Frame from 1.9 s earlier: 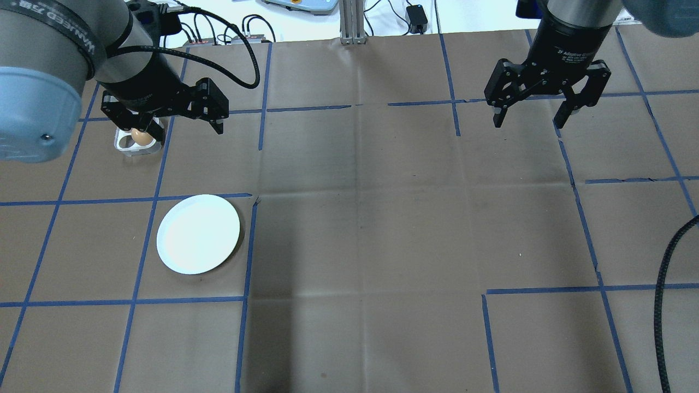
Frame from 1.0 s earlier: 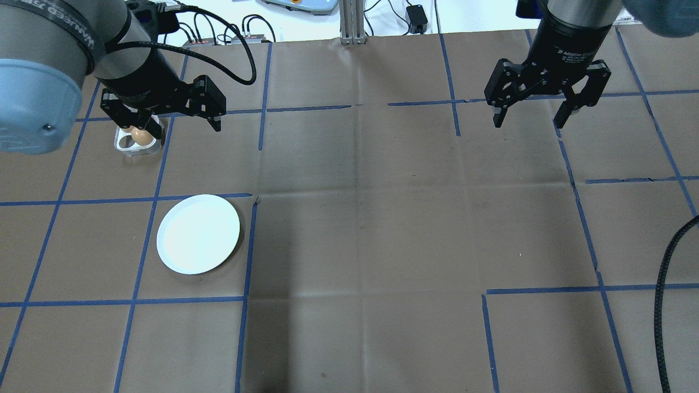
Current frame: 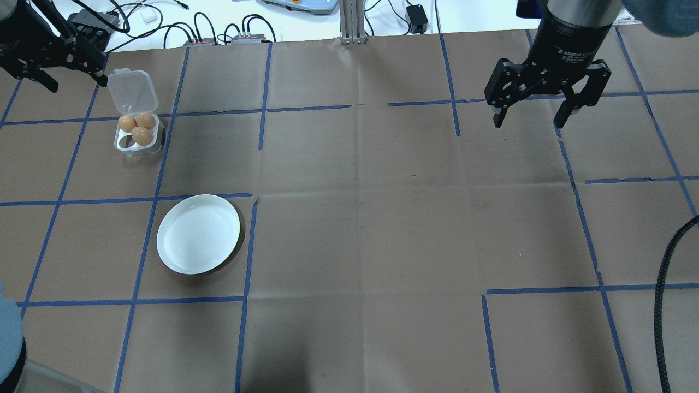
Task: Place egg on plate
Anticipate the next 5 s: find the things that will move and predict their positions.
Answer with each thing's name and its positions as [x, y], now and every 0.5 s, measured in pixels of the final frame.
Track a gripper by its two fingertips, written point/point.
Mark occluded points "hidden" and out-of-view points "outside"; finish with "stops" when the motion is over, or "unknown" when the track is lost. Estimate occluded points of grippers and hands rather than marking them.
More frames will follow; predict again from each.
brown egg: [142, 135] [142, 135] [142, 135] [142, 135] [142, 135] [142, 135] [142, 135] [143, 135] [136, 129] [141, 132] [188, 195]
robot's left gripper: [58, 88]/[105, 84] [75, 109]/[116, 106] [107, 131]/[143, 130] [117, 137]/[148, 135] [124, 139]/[148, 137] [127, 138]/[150, 137] [133, 138]/[150, 137] [140, 137]/[149, 137] [130, 127]/[140, 127] [139, 136]/[149, 136] [190, 202]/[202, 201]

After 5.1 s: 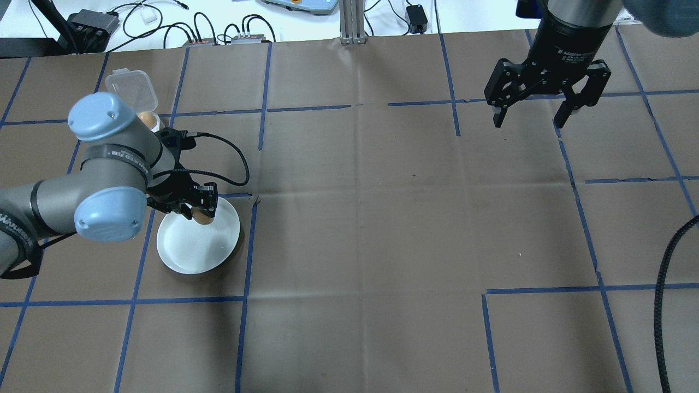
robot's left gripper: [193, 214]/[208, 213] [182, 228]/[222, 225] [154, 201]/[198, 200] [115, 152]/[160, 155] [85, 116]/[122, 129] [96, 94]/[113, 120] [112, 100]/[122, 127] [119, 110]/[127, 134] [123, 115]/[131, 136] [126, 120]/[131, 134] [124, 118]/[128, 129]

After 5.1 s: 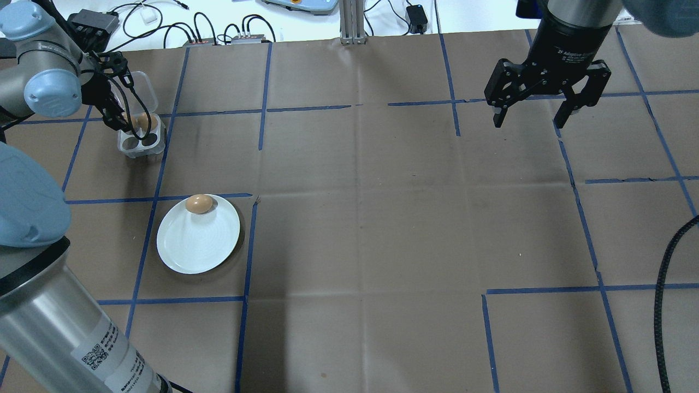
brown egg: [128, 122] [106, 115] [126, 143] [165, 191] [199, 230] [216, 219] [224, 217] stops
robot's left gripper: [122, 116]/[127, 127] [101, 104]/[107, 116] [120, 140]/[134, 148] [172, 213]/[188, 215] [175, 231]/[214, 232] [169, 212]/[210, 212] [151, 165]/[193, 159] [105, 129]/[145, 122] [108, 119]/[145, 114] [126, 129]/[160, 124] [128, 123]/[154, 120]

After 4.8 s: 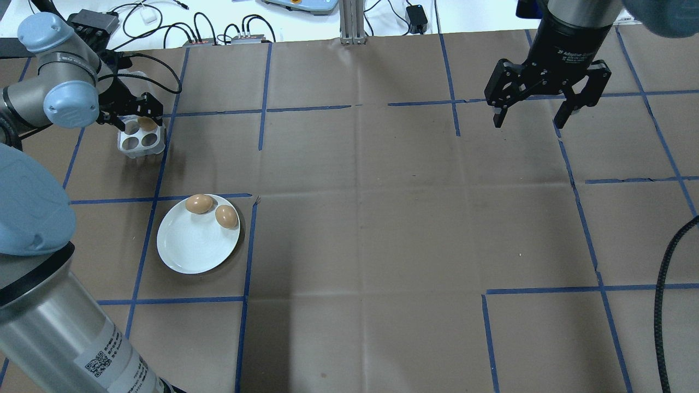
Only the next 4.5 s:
brown egg: [147, 121] [147, 121] [143, 121] [132, 122] [157, 160] [185, 211] [190, 225] [180, 228] [171, 237] [168, 240]
robot's left gripper: [125, 124]/[156, 120] [137, 123]/[151, 122] [140, 120]/[144, 120] [126, 115]/[130, 115] [156, 161]/[161, 160] [174, 218]/[201, 216] [165, 221]/[205, 217] [135, 172]/[180, 168] [136, 132]/[189, 126] [165, 140]/[221, 134]

